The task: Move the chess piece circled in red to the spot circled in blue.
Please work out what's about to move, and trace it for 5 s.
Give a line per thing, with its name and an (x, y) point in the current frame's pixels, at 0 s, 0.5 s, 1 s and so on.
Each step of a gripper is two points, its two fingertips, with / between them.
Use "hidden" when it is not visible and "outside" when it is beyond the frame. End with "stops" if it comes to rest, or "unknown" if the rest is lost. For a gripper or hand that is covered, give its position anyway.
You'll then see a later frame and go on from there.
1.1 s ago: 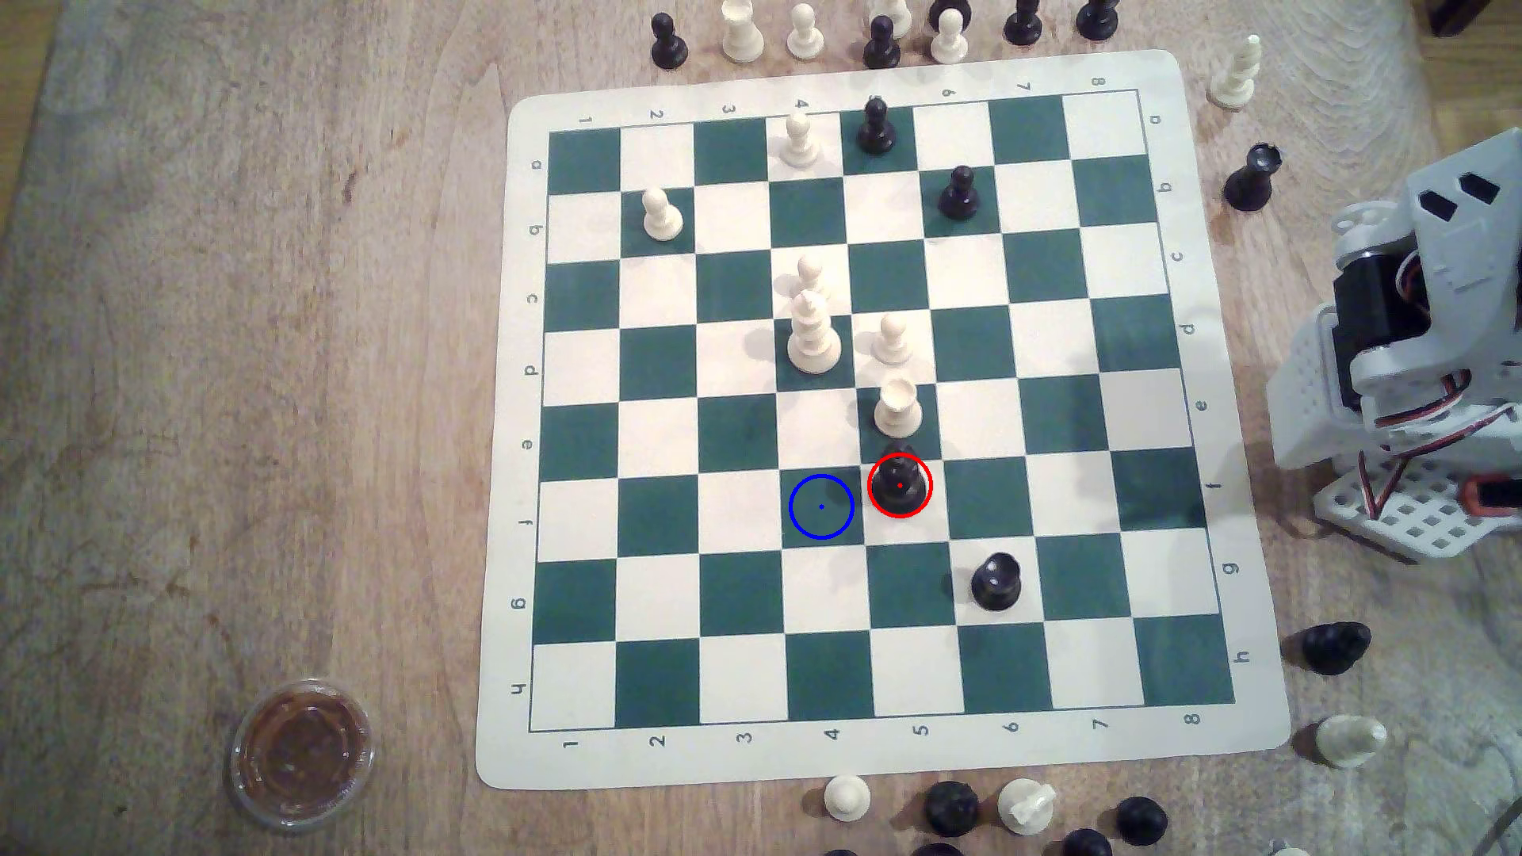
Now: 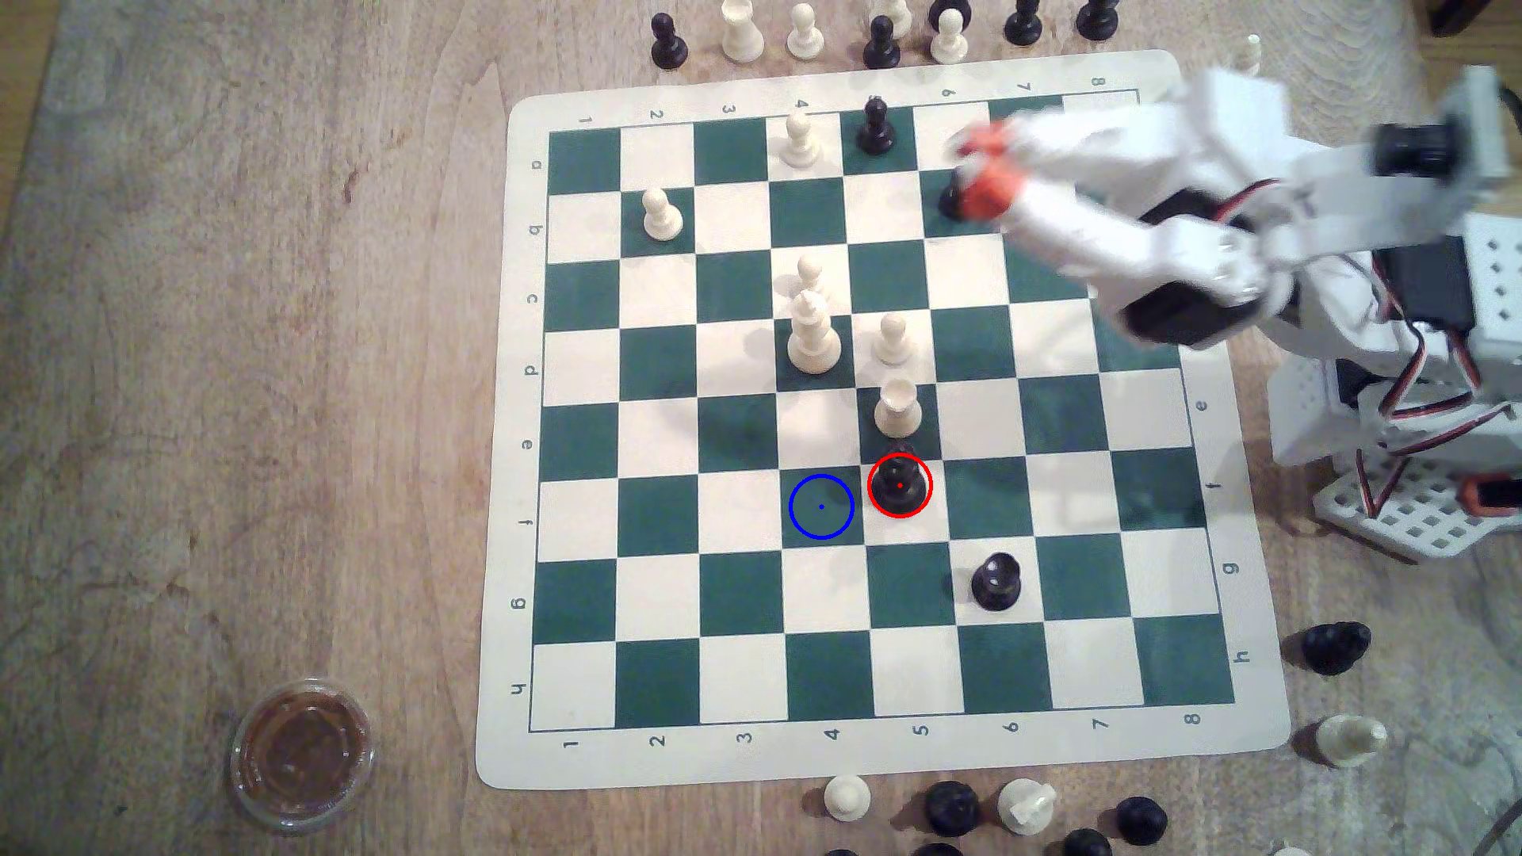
black chess king: (899, 483) (899, 483) (899, 483) (899, 483) (899, 483) (899, 483) (899, 483) (899, 483) (899, 485) (876, 490) (853, 495)
gripper: (973, 144)/(973, 144) (987, 291)/(987, 291) (1025, 421)/(1030, 438) (966, 440)/(976, 491) (938, 434)/(945, 487) (917, 445)/(924, 500) (887, 446)/(893, 501) (881, 442)/(886, 485) (882, 450)/(886, 478) (884, 454)/(887, 474) (831, 455)/(835, 477)

